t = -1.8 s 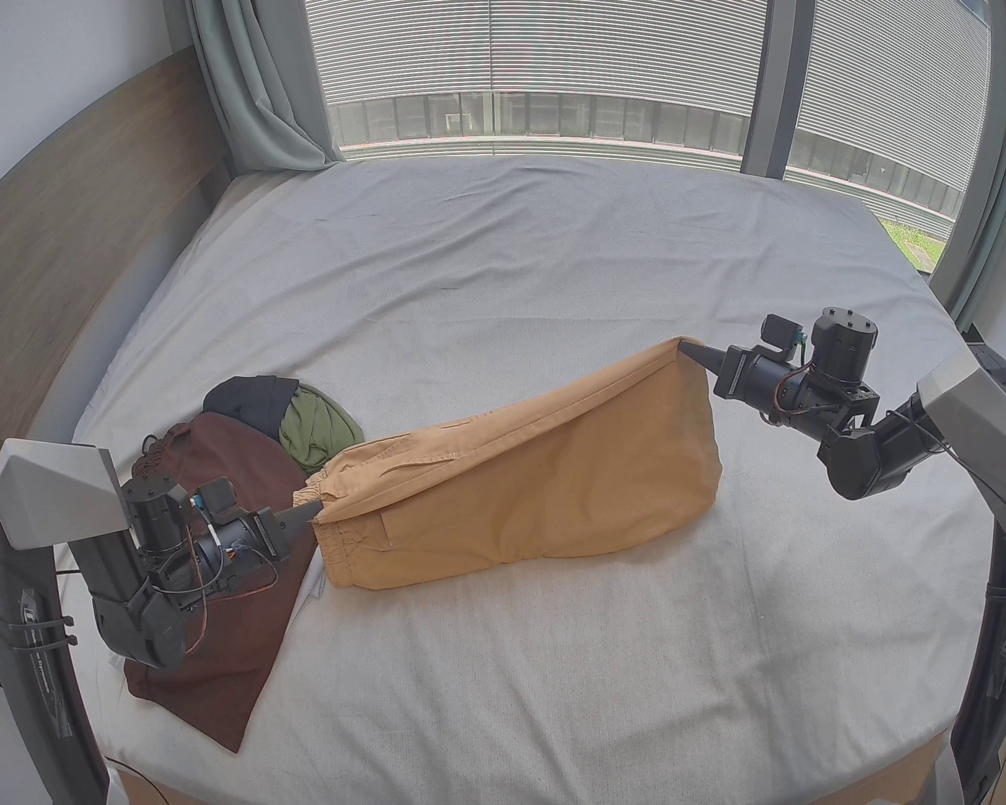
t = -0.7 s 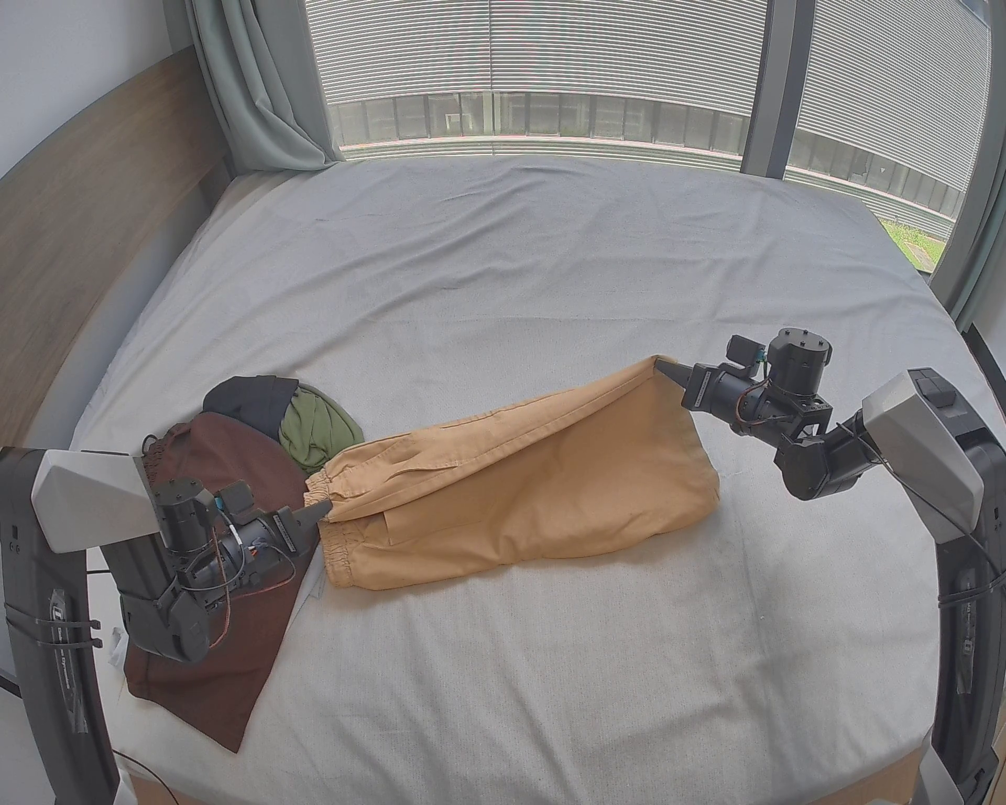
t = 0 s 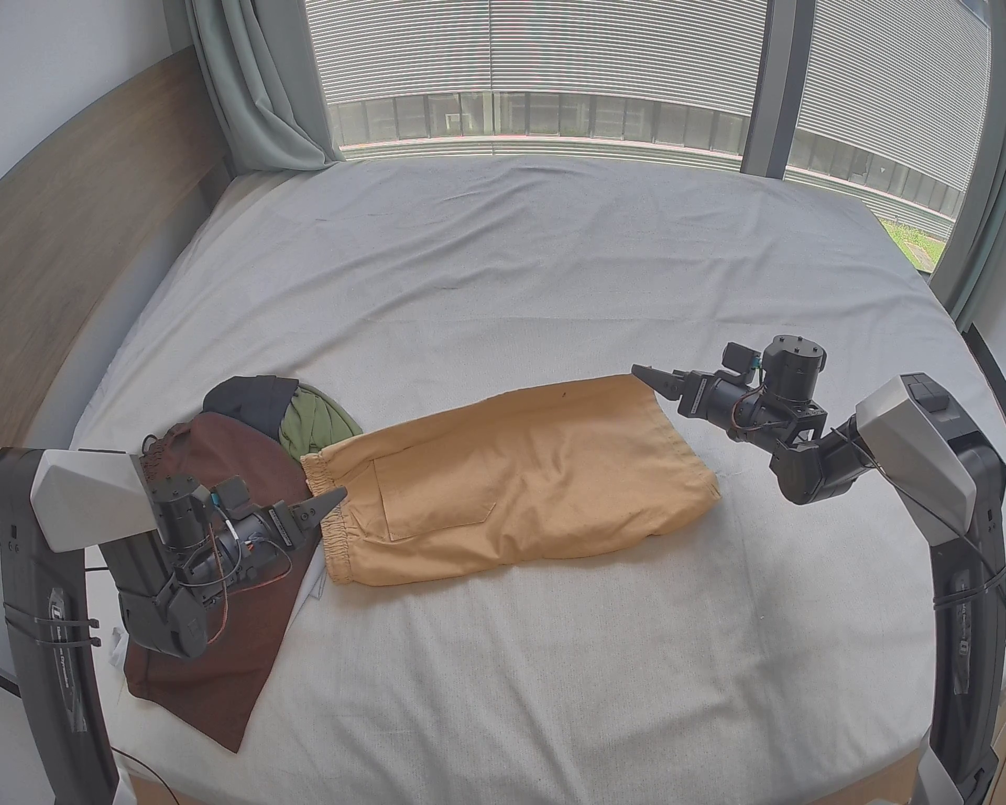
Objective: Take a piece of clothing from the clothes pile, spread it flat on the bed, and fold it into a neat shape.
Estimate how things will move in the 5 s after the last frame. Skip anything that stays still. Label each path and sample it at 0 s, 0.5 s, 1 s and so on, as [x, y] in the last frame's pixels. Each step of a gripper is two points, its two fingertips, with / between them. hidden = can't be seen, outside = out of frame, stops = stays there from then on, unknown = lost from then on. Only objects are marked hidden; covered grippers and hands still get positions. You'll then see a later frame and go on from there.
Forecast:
robot's left gripper: [304, 505]/[344, 492] [304, 475]/[333, 443] [310, 468]/[341, 436] [311, 477]/[342, 445] [300, 443]/[330, 410] [304, 447]/[345, 435] [307, 474]/[352, 501] [305, 481]/[350, 513] stops
robot's right gripper: [636, 367]/[675, 371] [628, 372]/[669, 375] [631, 371]/[671, 373] [630, 387]/[671, 388] [642, 411]/[683, 415] [631, 433]/[671, 438] [621, 464]/[662, 468] [616, 498]/[657, 500] [607, 524]/[649, 526] [603, 541]/[645, 543] [594, 546]/[637, 550]

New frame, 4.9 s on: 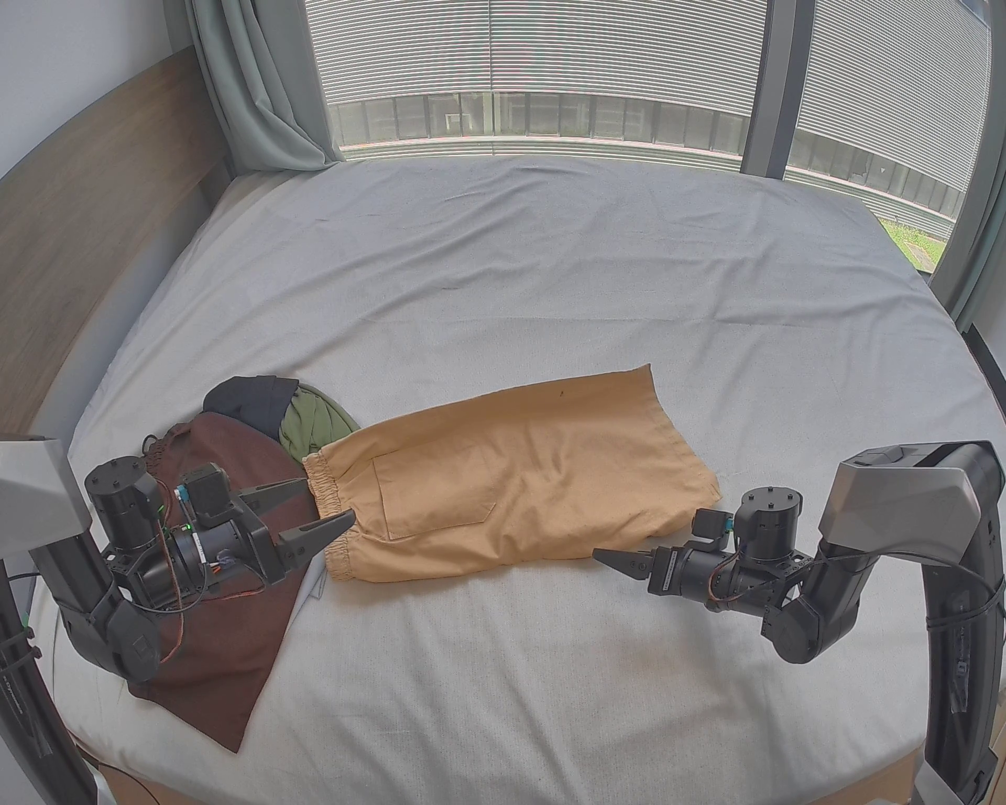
tan shorts: [519, 476] [519, 476] [519, 476] [519, 476] [521, 483] [529, 497] [545, 524] [561, 548] [567, 558] stops
robot's right gripper: [596, 549]/[639, 551] [580, 525]/[620, 538] [566, 515]/[604, 533] [582, 528]/[591, 533] [587, 535]/[590, 536] [601, 550]/[603, 551] [621, 589]/[623, 590] [638, 627]/[641, 627] [646, 631]/[649, 631] [623, 643]/[662, 642] [620, 703]/[662, 678]

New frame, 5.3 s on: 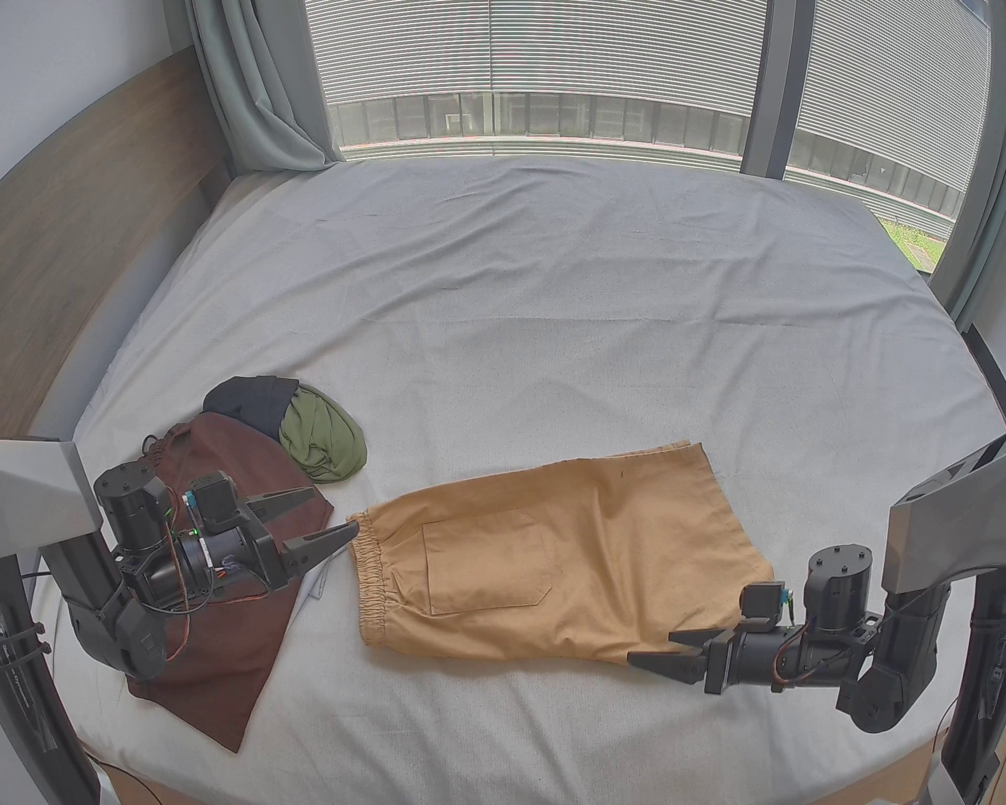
robot's left gripper: [314, 494]/[356, 528] [316, 495]/[358, 529] [318, 498]/[361, 531] [320, 500]/[362, 533] [321, 505]/[363, 538] [322, 515]/[363, 548] [325, 528]/[366, 559] [336, 543]/[374, 557] [343, 569]/[382, 580] [353, 587]/[392, 597] [368, 597]/[409, 590]
robot's right gripper: [630, 655]/[670, 634] [654, 613]/[693, 605] [656, 619]/[696, 611] [672, 597]/[711, 592] [683, 582]/[722, 578] [670, 568]/[709, 555] [638, 567]/[676, 544] [641, 563]/[679, 542] stops

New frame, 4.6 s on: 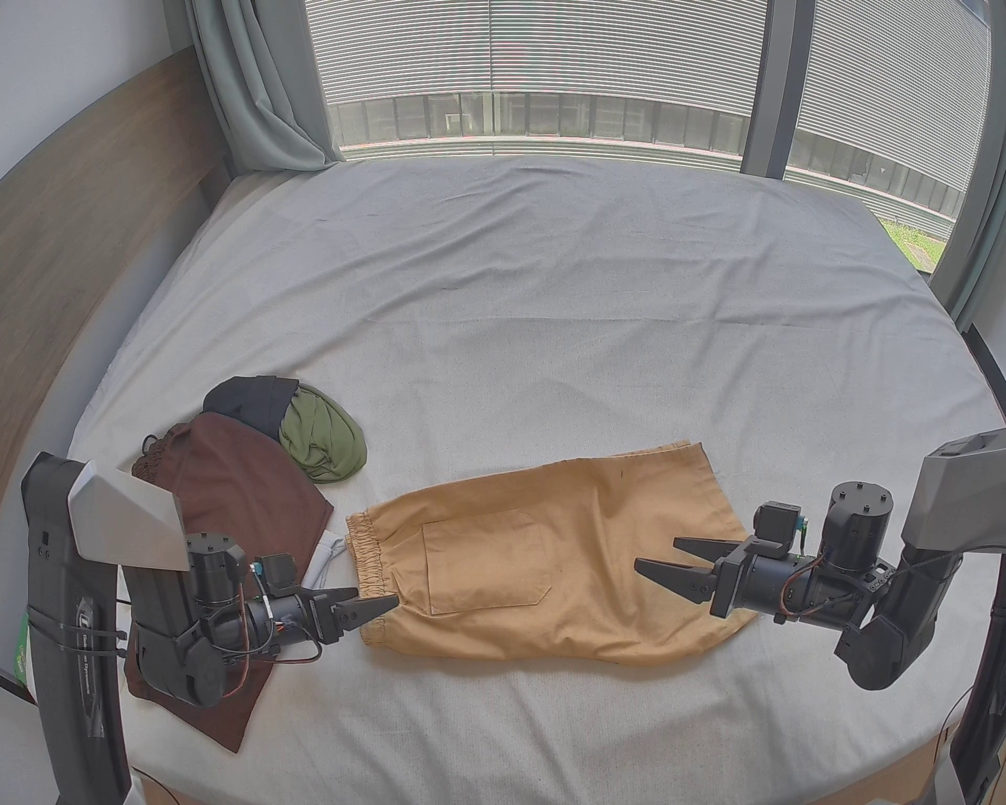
tan shorts: [567, 558] [567, 558] [567, 558] [567, 558] [564, 557] [561, 555] [558, 555] [552, 554] [539, 555] [520, 561] [500, 567]
robot's left gripper: [358, 592]/[397, 601] [372, 595]/[413, 584] [382, 593]/[425, 579] [388, 593]/[420, 583] [397, 587]/[403, 585] [397, 579]/[402, 578] [394, 574]/[399, 573] [390, 571]/[396, 569] [369, 563]/[374, 561] [350, 565]/[355, 563] [326, 565]/[331, 563]

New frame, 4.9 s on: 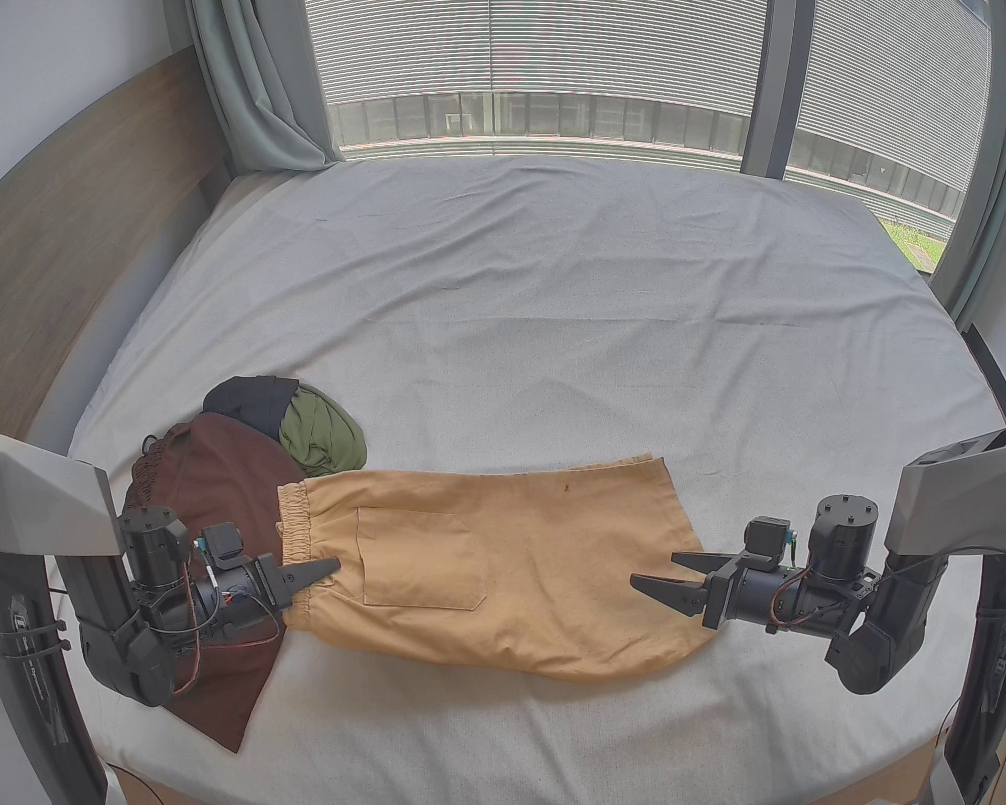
tan shorts: [503, 566] [490, 569] [484, 572] [491, 570] [502, 569] [514, 567] [529, 564] [540, 563] [559, 565] [572, 570] [580, 575]
robot's left gripper: [332, 566]/[336, 564] [315, 564]/[319, 562] [313, 563]/[317, 562] [329, 556]/[333, 555] [361, 540]/[365, 538] [390, 539]/[395, 537] [418, 535]/[422, 533] [445, 532]/[450, 530] [492, 524]/[497, 521] [541, 537]/[546, 533] [571, 560]/[576, 557]
robot's right gripper: [633, 576]/[673, 554] [631, 577]/[671, 554] [626, 581]/[667, 556] [626, 582]/[667, 556] [625, 581]/[666, 555] [626, 578]/[666, 553] [625, 577]/[666, 552] [625, 575]/[666, 550] [630, 554]/[671, 531] [654, 500]/[692, 486] [657, 493]/[695, 480]

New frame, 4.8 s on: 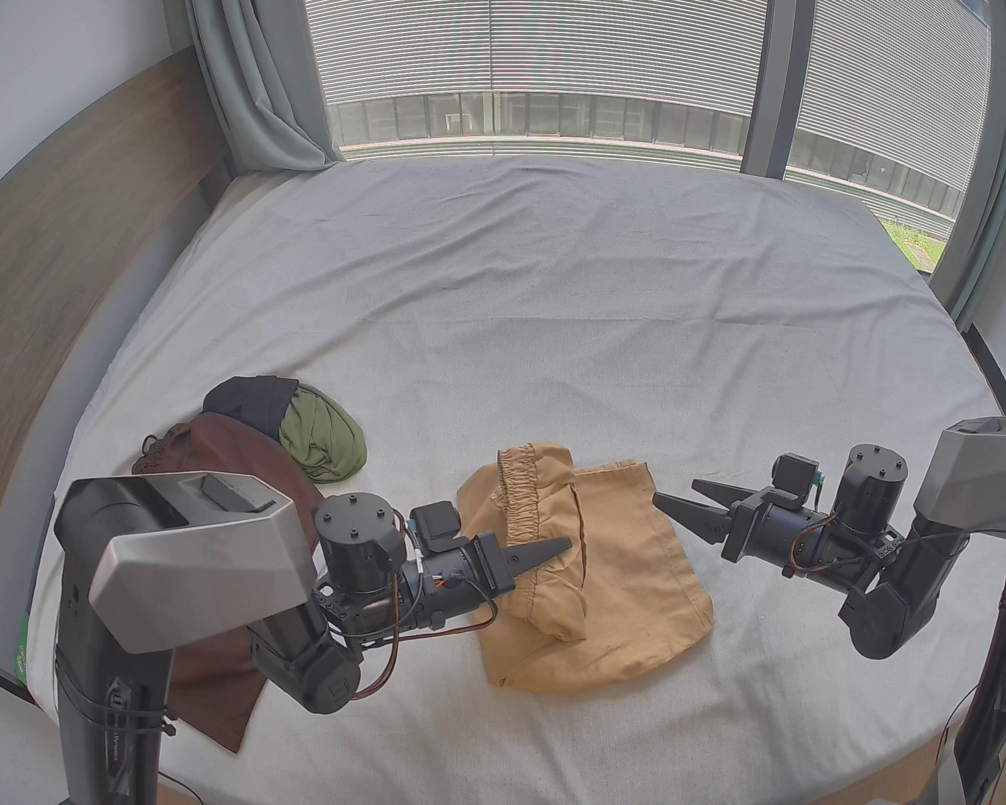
robot's left gripper: [562, 547]/[567, 544] [581, 566]/[586, 563] [584, 572]/[589, 570] [583, 576]/[595, 570] [567, 571]/[607, 549] [536, 550]/[575, 525] [494, 542]/[536, 523] [442, 531]/[489, 526] [399, 533]/[447, 535] [390, 537]/[439, 543] [382, 538]/[437, 572]
robot's right gripper: [657, 495]/[695, 481] [657, 493]/[695, 480] [655, 503]/[693, 489] [654, 504]/[692, 490] [651, 512]/[690, 497] [629, 579]/[668, 558] [616, 610]/[657, 587] [612, 628]/[654, 602] [623, 652]/[667, 623] [629, 659]/[673, 630] [649, 632]/[693, 601]

